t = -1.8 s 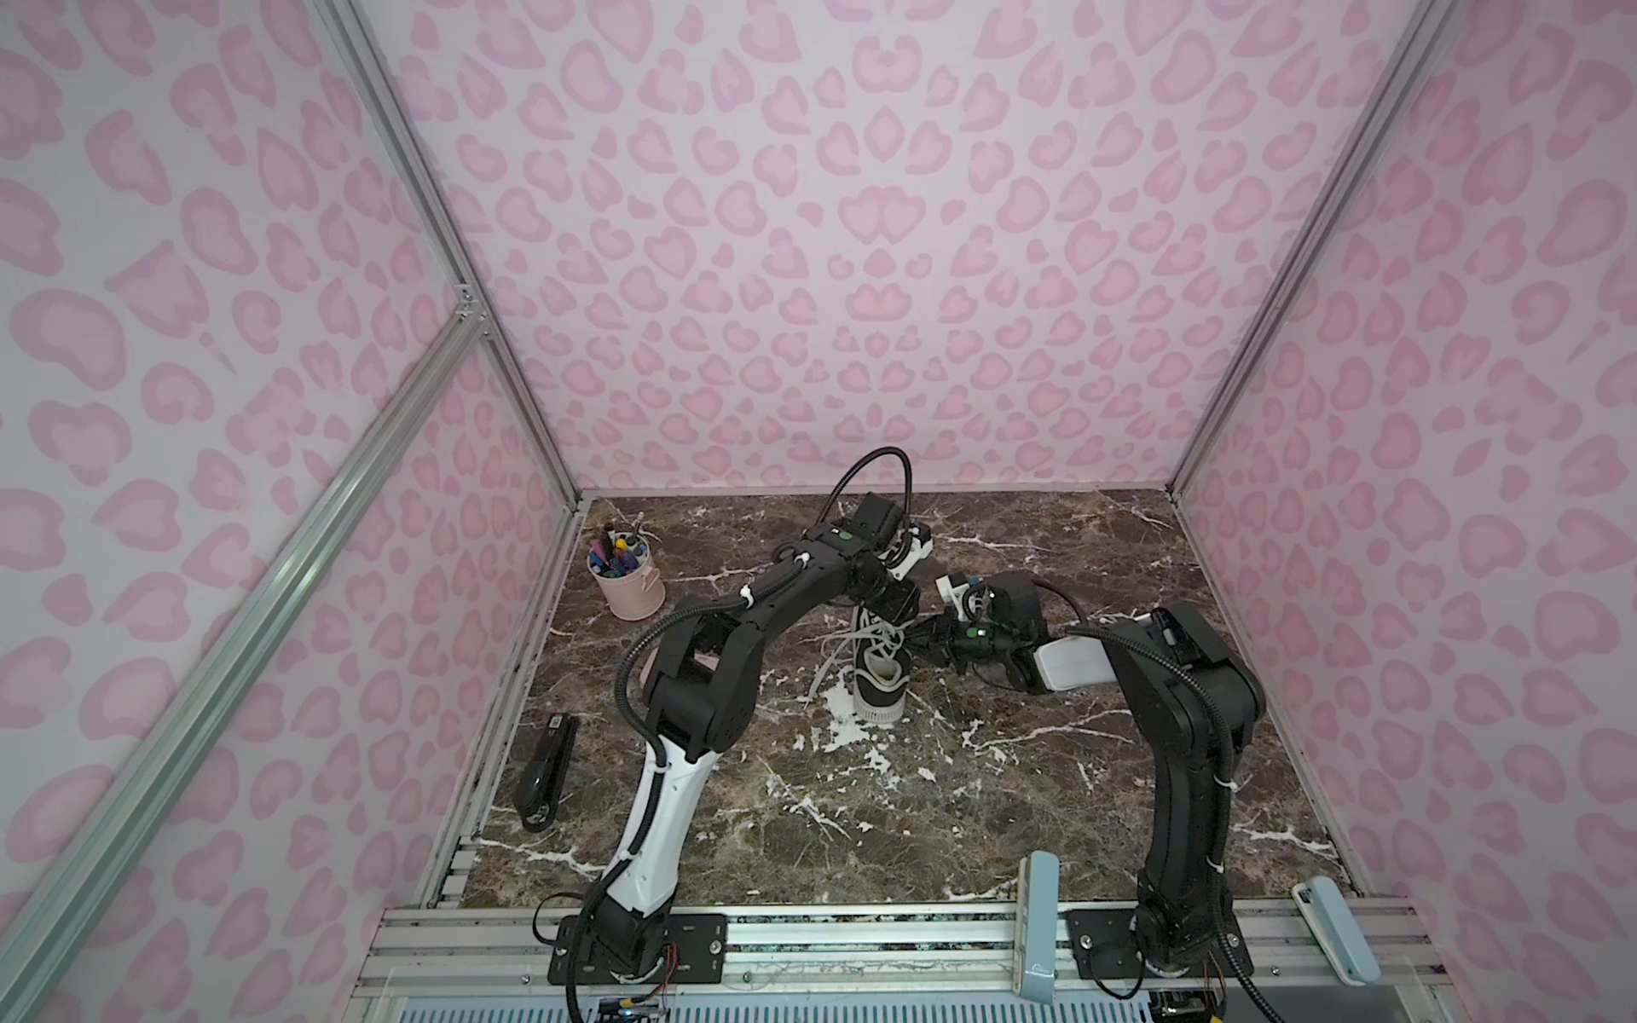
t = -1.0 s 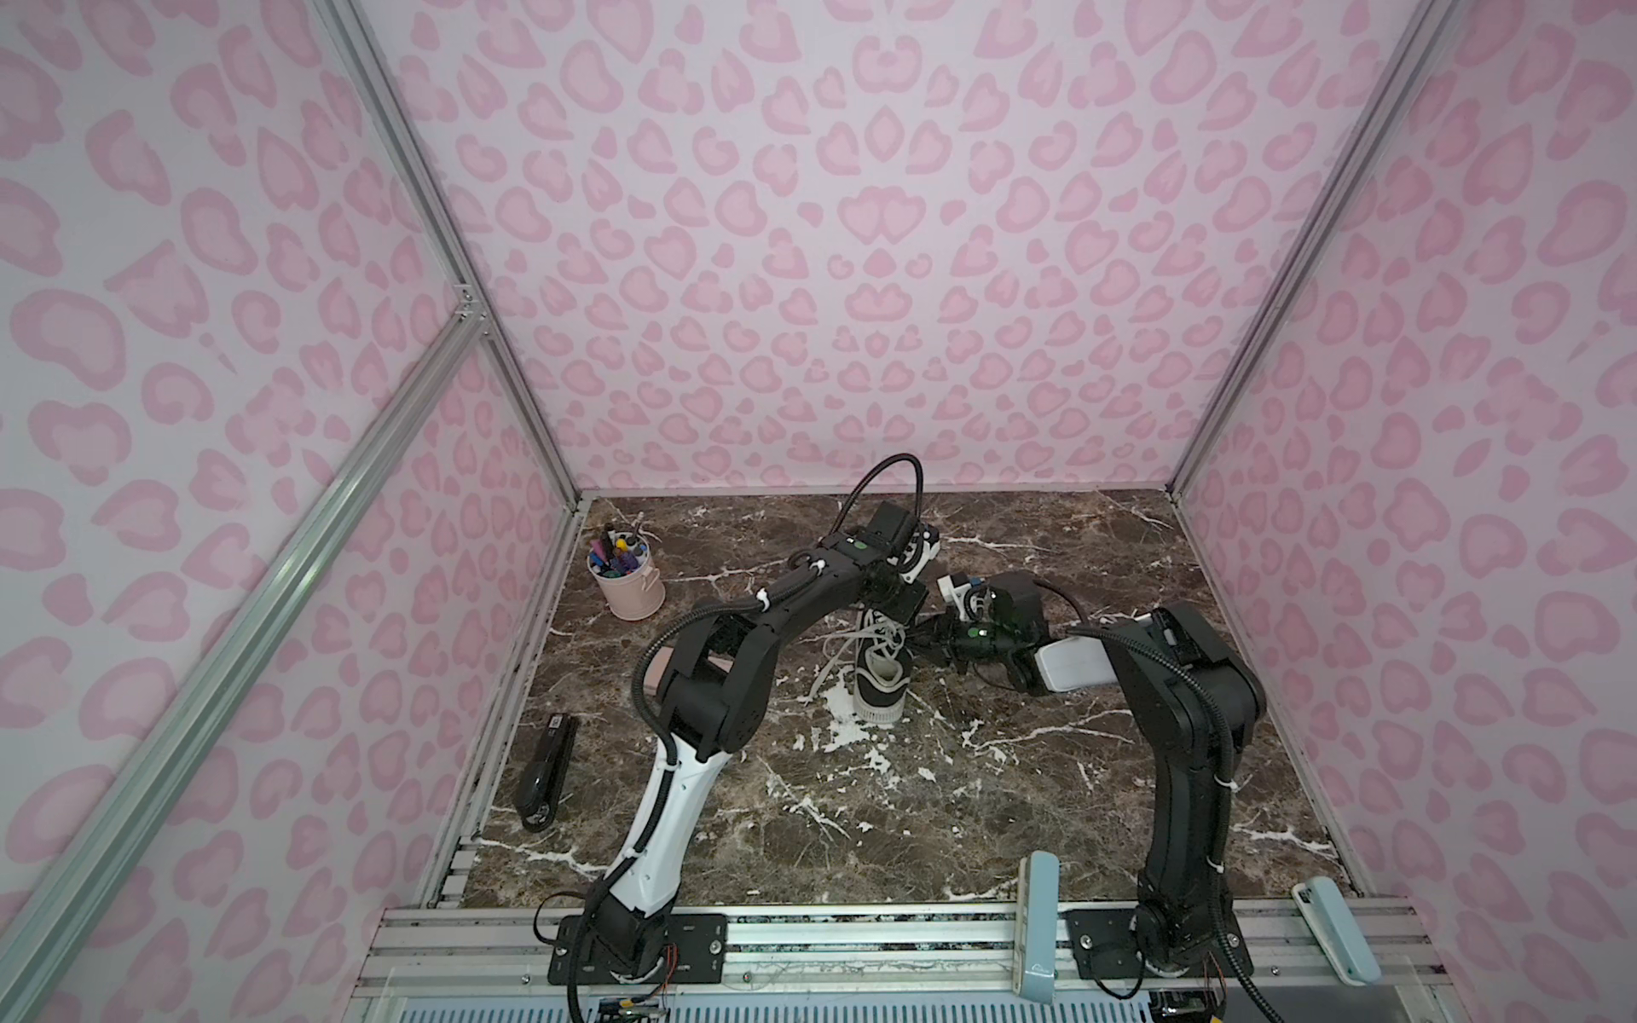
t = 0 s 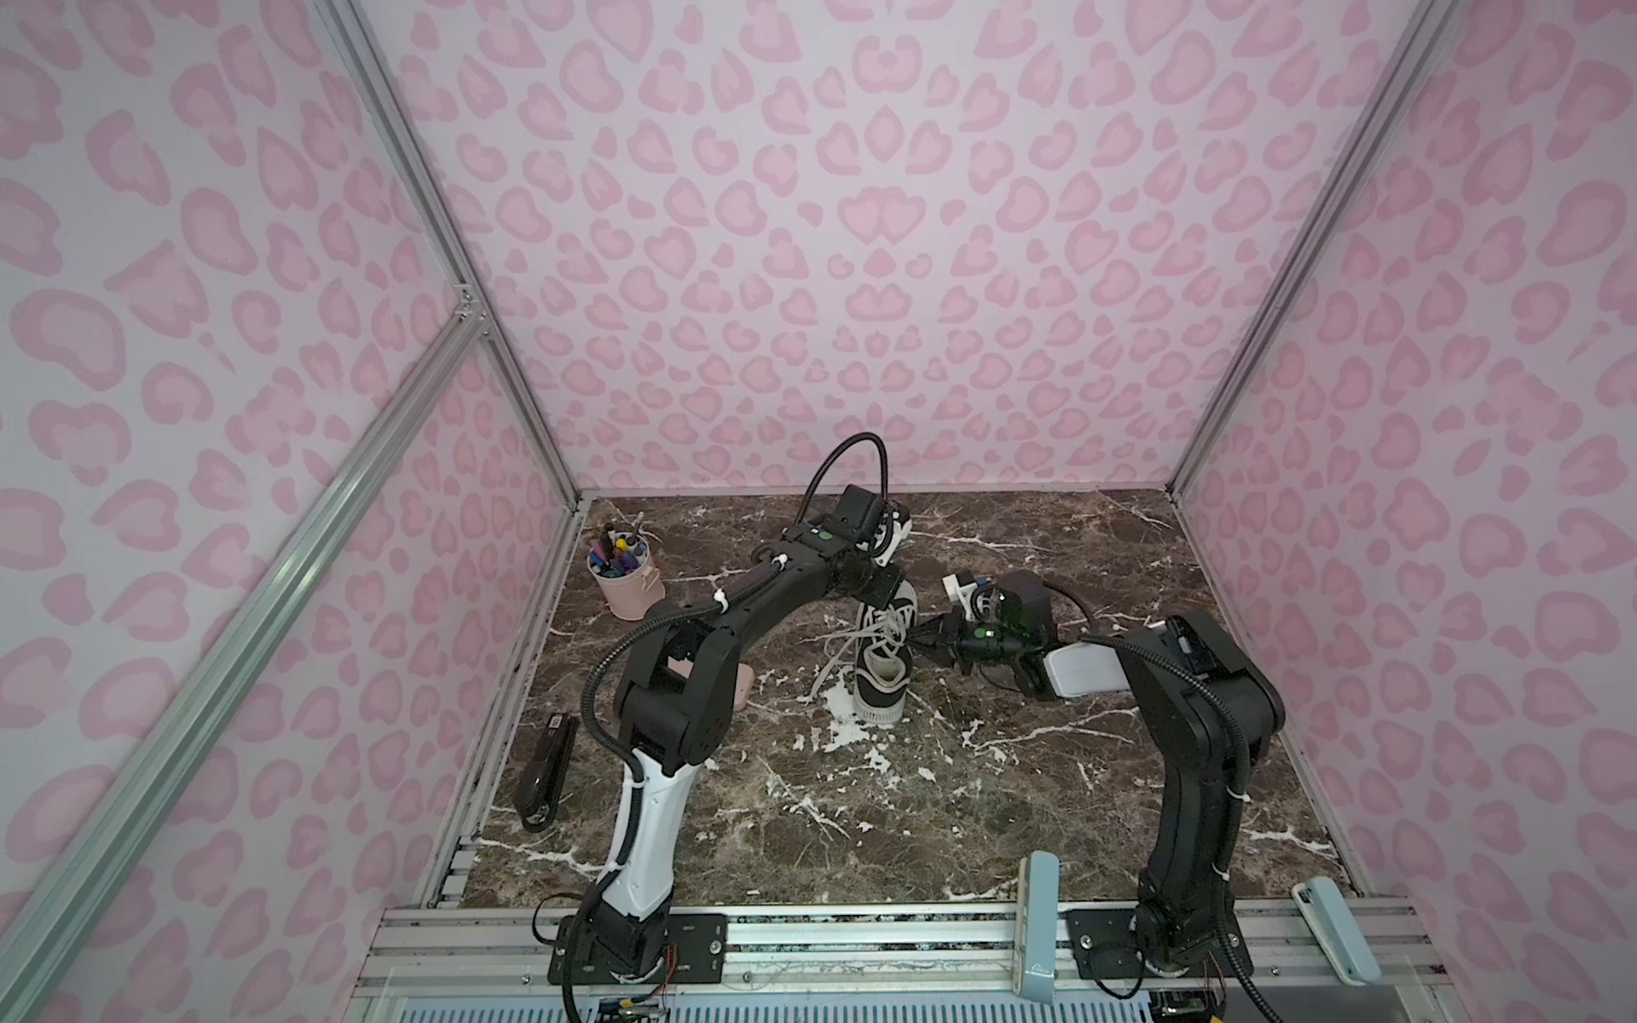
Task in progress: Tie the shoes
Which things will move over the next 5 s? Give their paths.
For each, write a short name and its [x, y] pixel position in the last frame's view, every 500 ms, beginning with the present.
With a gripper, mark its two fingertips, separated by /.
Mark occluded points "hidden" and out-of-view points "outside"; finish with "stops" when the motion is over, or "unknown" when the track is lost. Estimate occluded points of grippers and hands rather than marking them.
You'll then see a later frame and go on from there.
robot's left gripper: [889, 588]/[889, 588] [882, 585]/[882, 585] [870, 581]/[870, 581] [863, 578]/[863, 578] [856, 583]/[856, 583] [850, 582]/[850, 582] [845, 583]/[845, 583] [845, 585]/[845, 585] [839, 587]/[839, 587] stops
robot's right gripper: [900, 637]/[900, 637] [904, 642]/[904, 642] [912, 650]/[912, 650] [922, 650]/[922, 650] [936, 663]/[936, 663] [947, 672]/[947, 672] [953, 678]/[953, 678] stops

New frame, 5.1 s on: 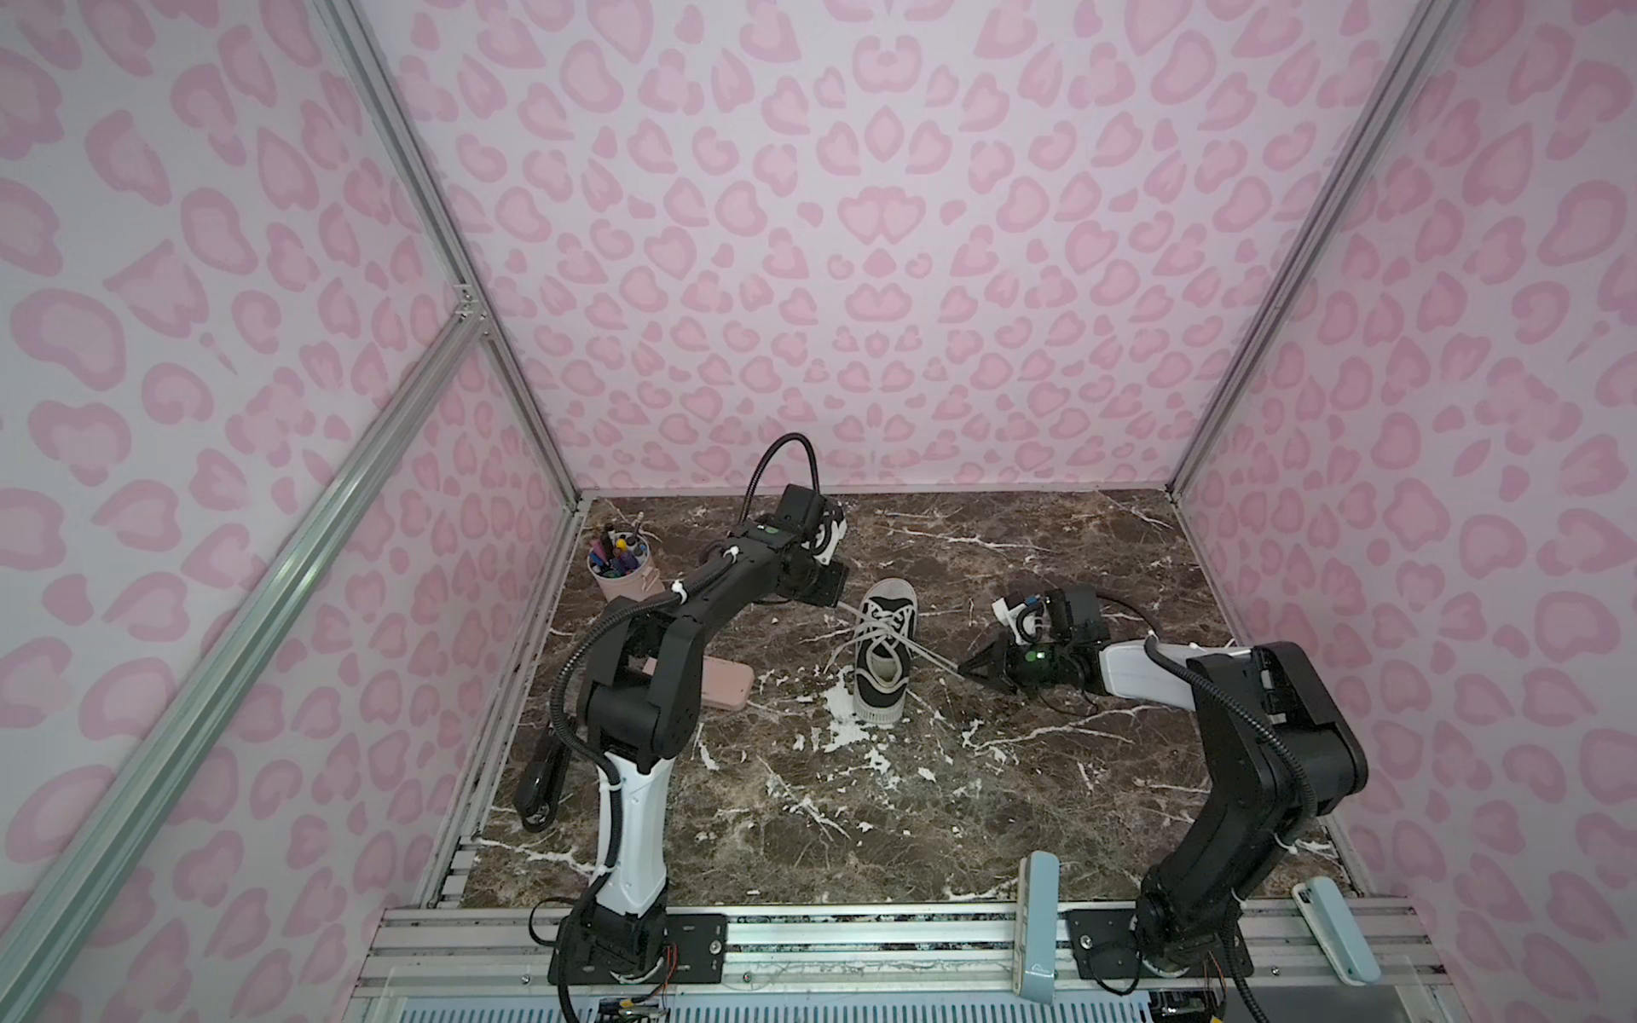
robot's left gripper: [830, 592]/[830, 592] [829, 591]/[829, 591] [827, 594]/[827, 594] [832, 588]/[846, 591] [818, 587]/[850, 592] [824, 641]/[850, 649] [836, 646]/[850, 651] [850, 652]/[850, 652] stops
robot's right gripper: [962, 672]/[962, 672] [961, 671]/[961, 671] [964, 668]/[964, 668] [960, 671]/[964, 674] [973, 655]/[986, 662] [947, 635]/[961, 639] [921, 622]/[936, 625] [884, 615]/[901, 615] [876, 622]/[898, 615] [866, 626]/[888, 618] [868, 630]/[876, 627]

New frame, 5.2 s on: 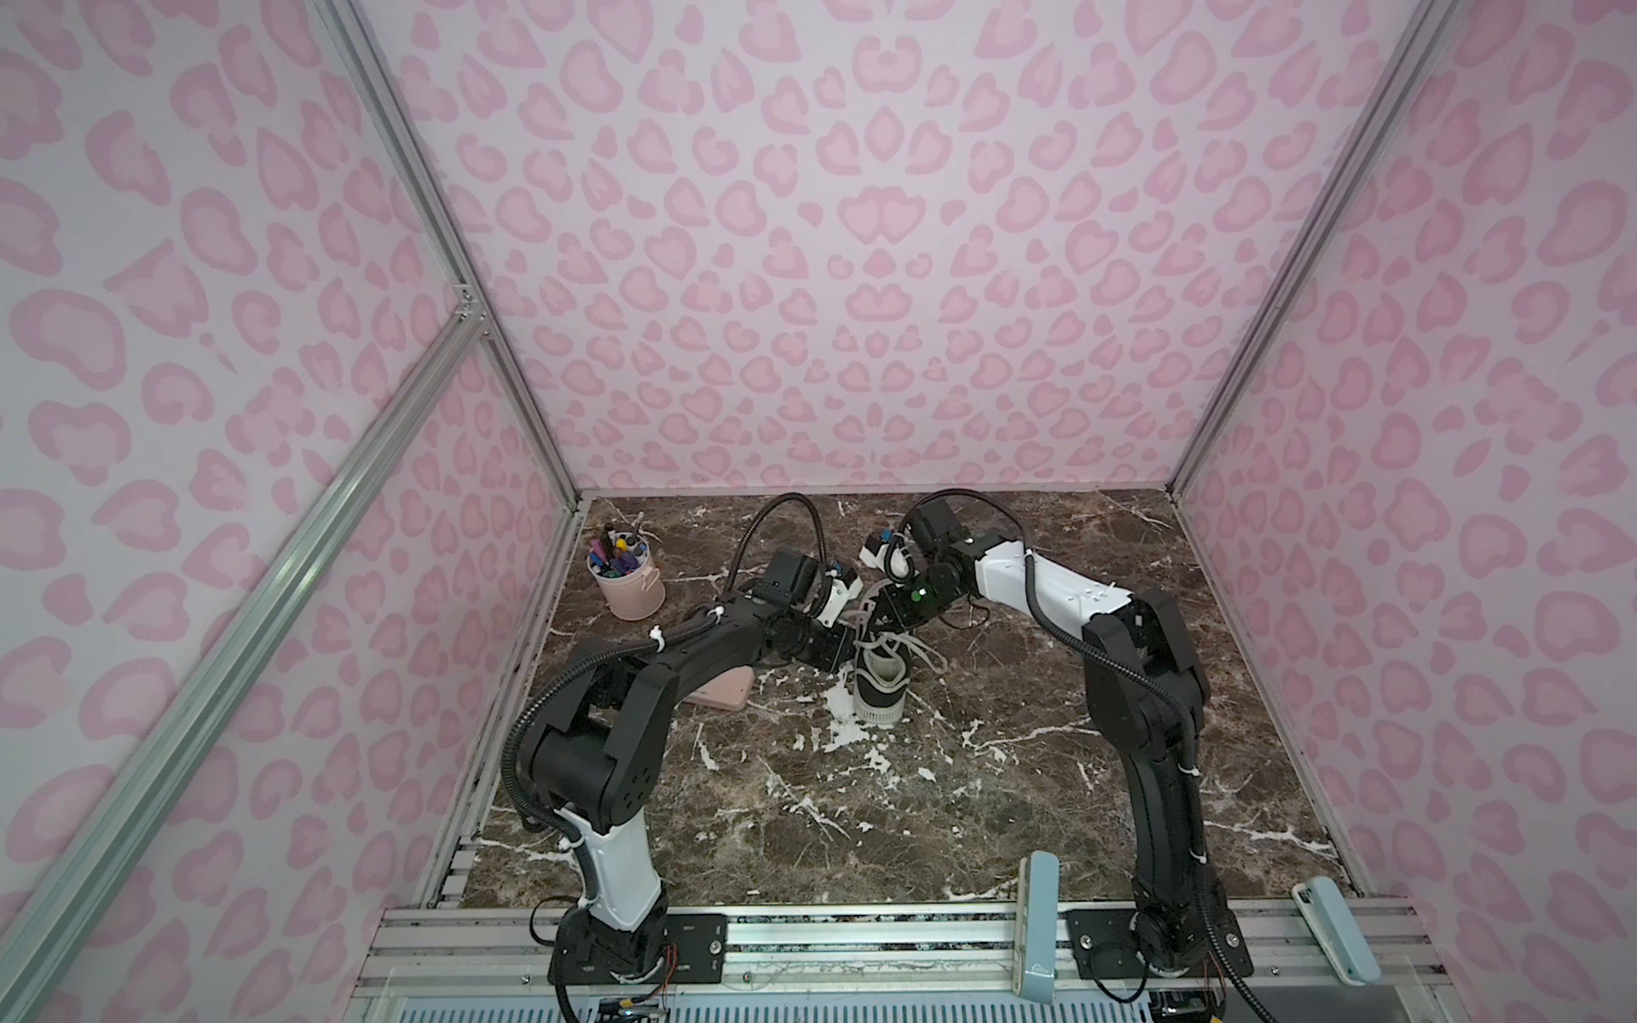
robot's left gripper: [854, 654]/[854, 654] [855, 649]/[855, 649] [864, 628]/[864, 628] [876, 618]/[876, 618] [883, 621]/[885, 622] [886, 622]/[894, 624] [889, 623]/[899, 625] [889, 615]/[900, 617] [892, 616]/[905, 618] [885, 609]/[899, 611] [872, 604]/[889, 606]

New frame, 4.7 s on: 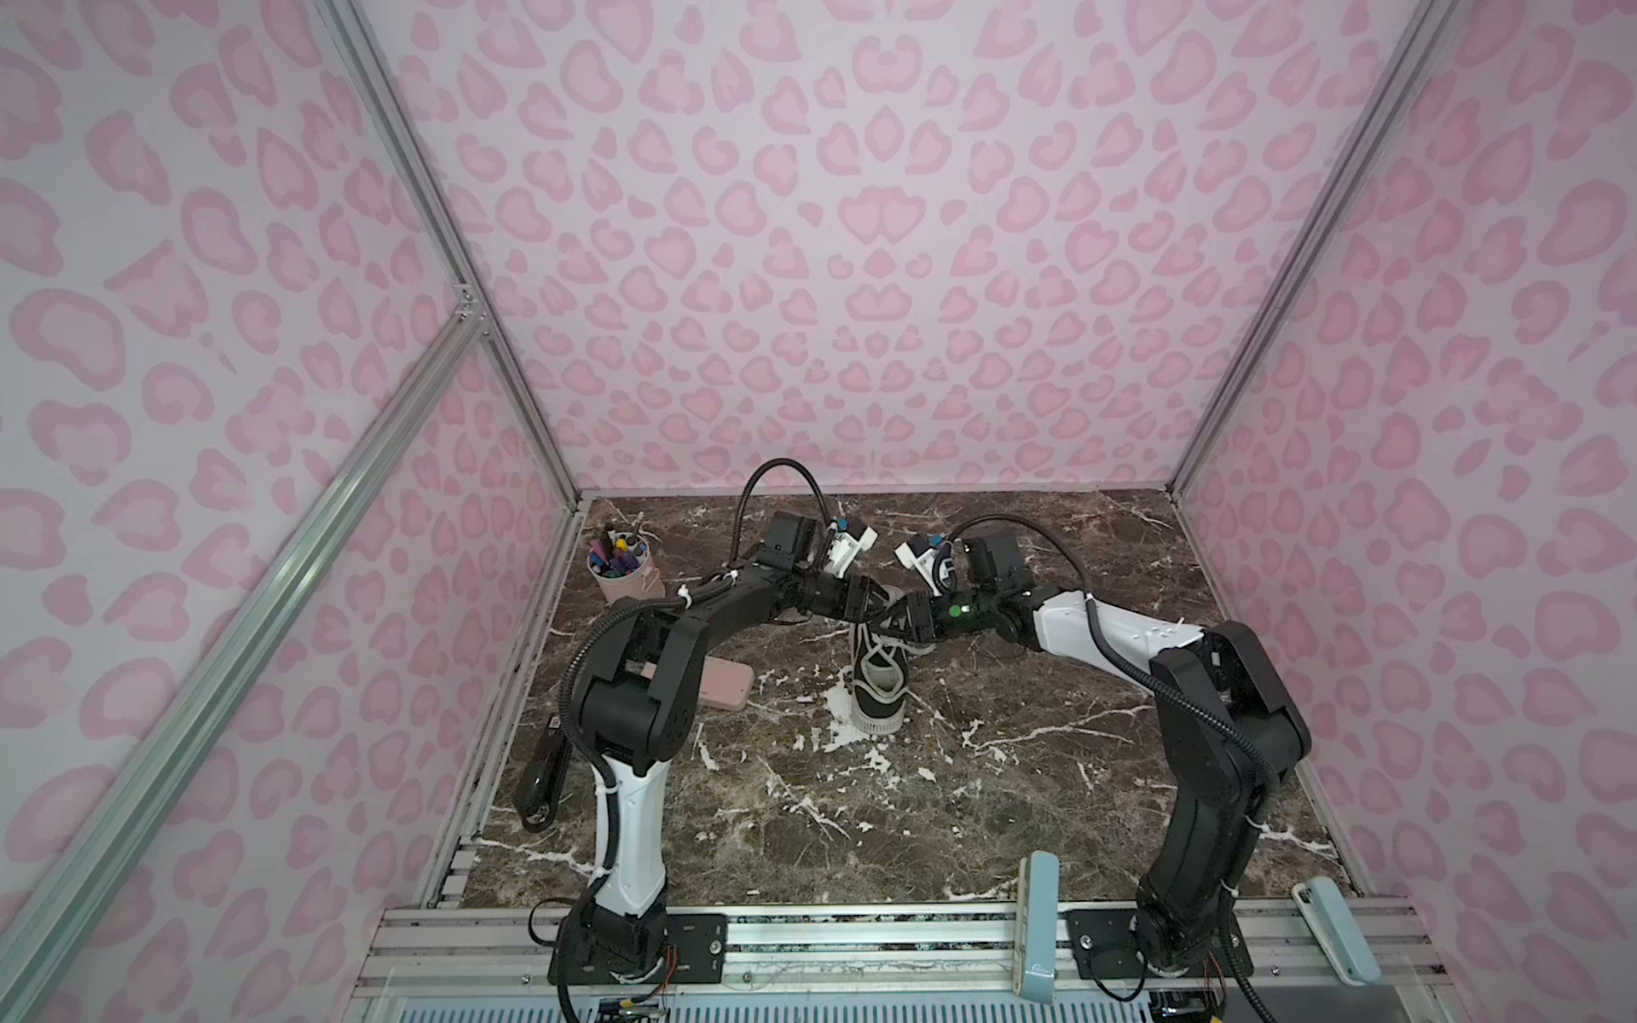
robot's left gripper: [884, 606]/[899, 607] [858, 597]/[876, 598] [818, 616]/[839, 614] [822, 622]/[844, 620] [846, 638]/[869, 635] [848, 634]/[867, 632] [848, 652]/[861, 650] [860, 633]/[860, 633] [860, 602]/[871, 599] [836, 609]/[854, 604] [858, 645]/[875, 640]
robot's right gripper: [871, 627]/[881, 627] [864, 629]/[875, 628] [852, 638]/[871, 633] [884, 624]/[904, 620] [902, 620]/[921, 622] [903, 625]/[922, 627] [904, 622]/[921, 624] [904, 627]/[921, 629] [901, 627]/[918, 629] [911, 621]/[927, 624] [921, 621]/[937, 624]

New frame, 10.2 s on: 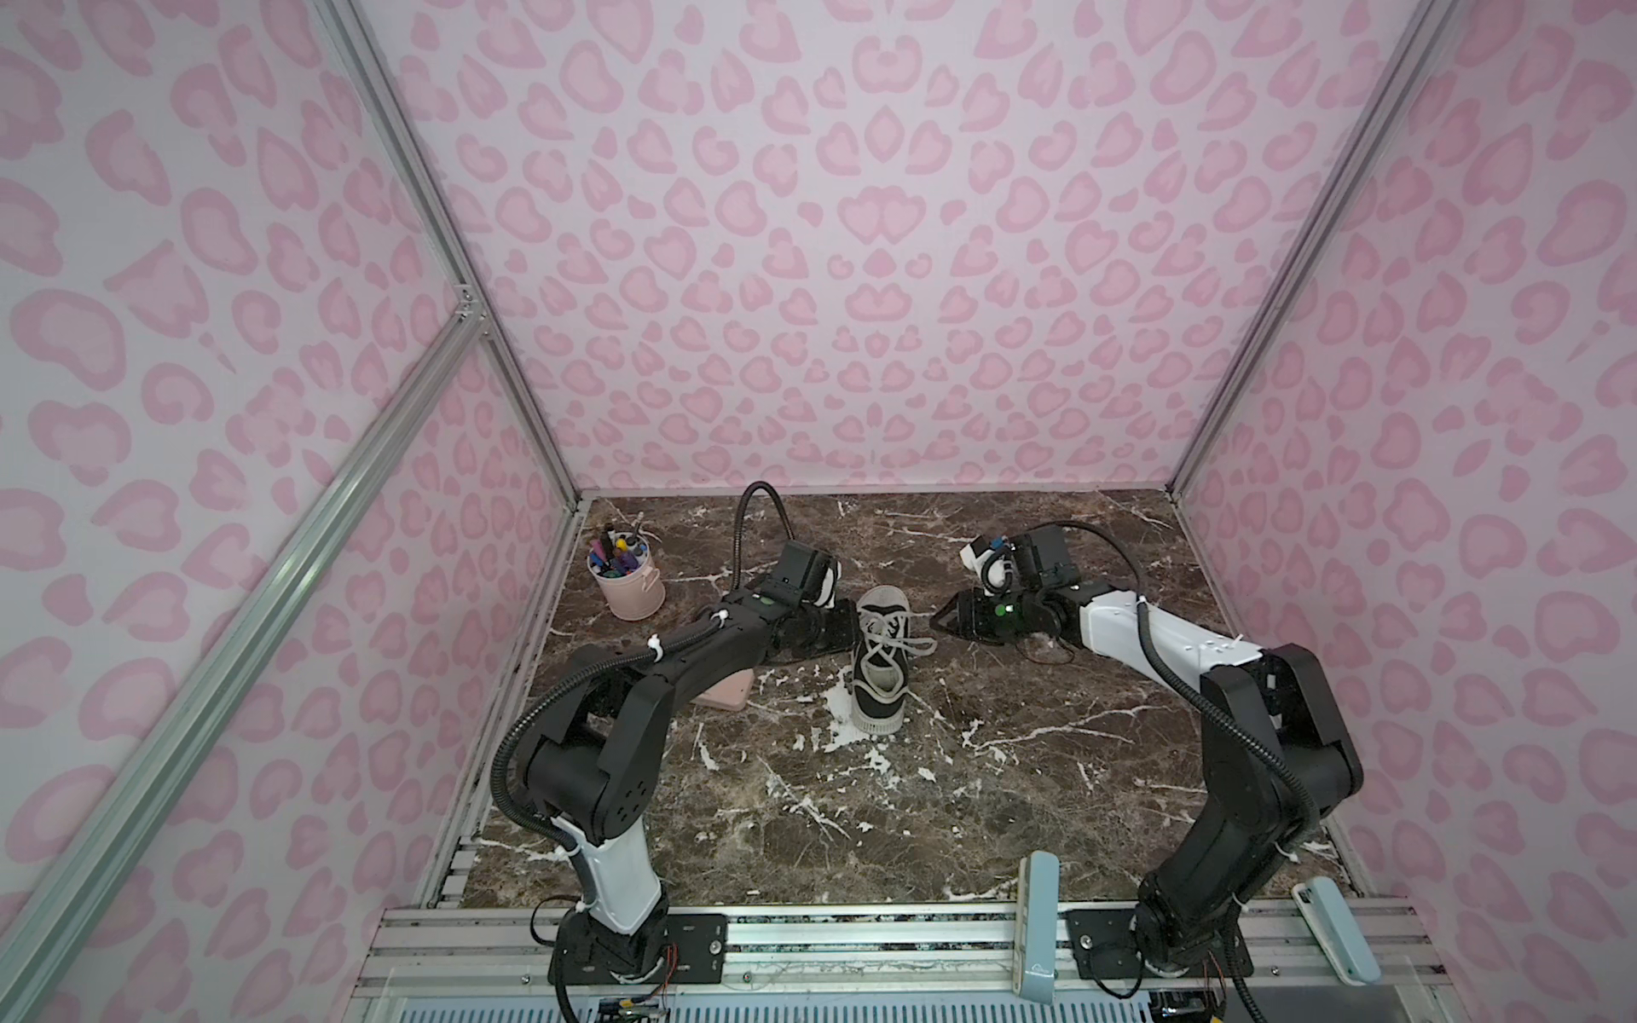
robot's left gripper: [857, 637]/[861, 636] [856, 628]/[871, 624] [855, 632]/[870, 630] [841, 646]/[855, 645] [827, 639]/[848, 629] [845, 633]/[862, 623] [854, 628]/[859, 625] [853, 615]/[853, 615] [841, 609]/[841, 609] [831, 610]/[831, 610] [827, 614]/[827, 614]
robot's right gripper: [932, 623]/[947, 627] [932, 625]/[946, 628] [936, 622]/[951, 625] [935, 624]/[950, 628] [926, 621]/[943, 627] [928, 622]/[945, 628] [932, 626]/[948, 632] [931, 644]/[947, 651] [919, 637]/[937, 639] [909, 637]/[923, 628] [892, 651]/[902, 638]

